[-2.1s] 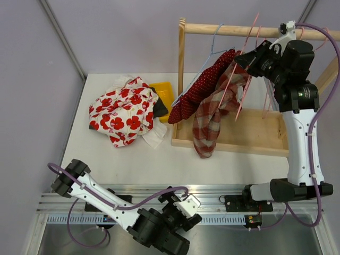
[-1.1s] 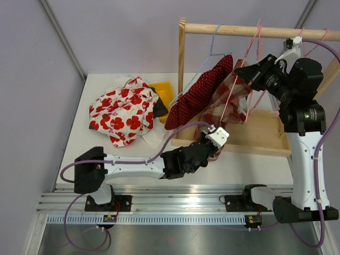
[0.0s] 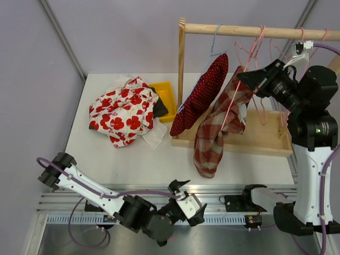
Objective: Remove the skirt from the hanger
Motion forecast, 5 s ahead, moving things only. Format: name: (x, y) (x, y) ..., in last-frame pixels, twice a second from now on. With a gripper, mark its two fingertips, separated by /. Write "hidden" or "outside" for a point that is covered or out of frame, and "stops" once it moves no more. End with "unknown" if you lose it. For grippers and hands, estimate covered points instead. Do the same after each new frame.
red plaid skirt: (221, 122) (226, 139) (217, 145) (194, 177) (184, 176) (149, 145) (130, 99) (138, 103) (141, 110) stops
dark red polka-dot skirt: (201, 96) (204, 98) (205, 96) (202, 96) (204, 98) (202, 94) (207, 100) (204, 97) (205, 98) (205, 97) (208, 91)
pink wire hanger: (240, 82) (245, 92) (243, 86) (238, 78) (232, 73) (231, 76) (225, 71) (229, 75) (232, 77) (233, 78) (236, 78)
blue wire hanger: (205, 73) (206, 74) (207, 74) (205, 73) (206, 72) (204, 70) (205, 74) (207, 75) (211, 77) (215, 77) (222, 71)
robot's left gripper: (190, 181)/(206, 203) (219, 156)/(219, 156) (202, 202)/(202, 202) (193, 201)/(194, 201) (173, 158)/(173, 158) (135, 108)/(136, 108) (114, 47)/(114, 47) (121, 81)/(128, 81) (102, 72)/(122, 69) (98, 89)/(119, 87) (111, 92)/(131, 94)
robot's right gripper: (240, 75)/(240, 75) (242, 88)/(242, 88) (243, 75)/(243, 75) (233, 74)/(233, 74) (230, 64)/(230, 64) (231, 74)/(232, 75) (234, 89)/(247, 96) (235, 94)/(245, 95) (222, 64)/(230, 69) (208, 78)/(218, 82) (207, 81)/(207, 81)

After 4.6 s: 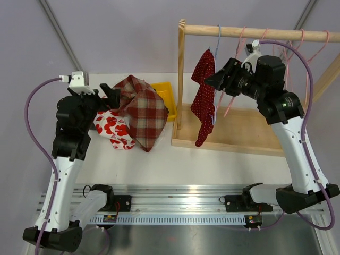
dark red polka-dot skirt: (204, 96) (209, 90) (213, 90) (214, 94) (216, 108) (211, 142) (185, 149) (147, 109) (139, 114) stops
pink wire hanger: (233, 78) (237, 78) (238, 77) (237, 77) (237, 78) (238, 77) (239, 77) (240, 77) (238, 77) stops
blue wire hanger: (216, 77) (223, 70) (227, 71) (229, 76) (230, 76) (229, 73) (224, 69) (219, 70) (219, 71) (217, 72) (216, 74)
robot's left gripper: (98, 90)/(119, 89) (117, 92)/(137, 96) (173, 108)/(186, 125) (207, 130)/(218, 148) (216, 145)/(216, 145) (189, 199)/(189, 199) (176, 145)/(176, 145) (125, 43)/(125, 43) (133, 96)/(148, 95) (107, 62)/(128, 60) (96, 70)/(119, 69)
robot's right gripper: (206, 81)/(215, 84) (208, 76)/(208, 76) (220, 85)/(220, 85) (220, 86)/(220, 86) (223, 87)/(223, 87) (222, 80)/(222, 80) (215, 77)/(215, 77) (211, 81)/(211, 81) (212, 80)/(212, 80) (208, 83)/(210, 83) (210, 82)/(226, 87)

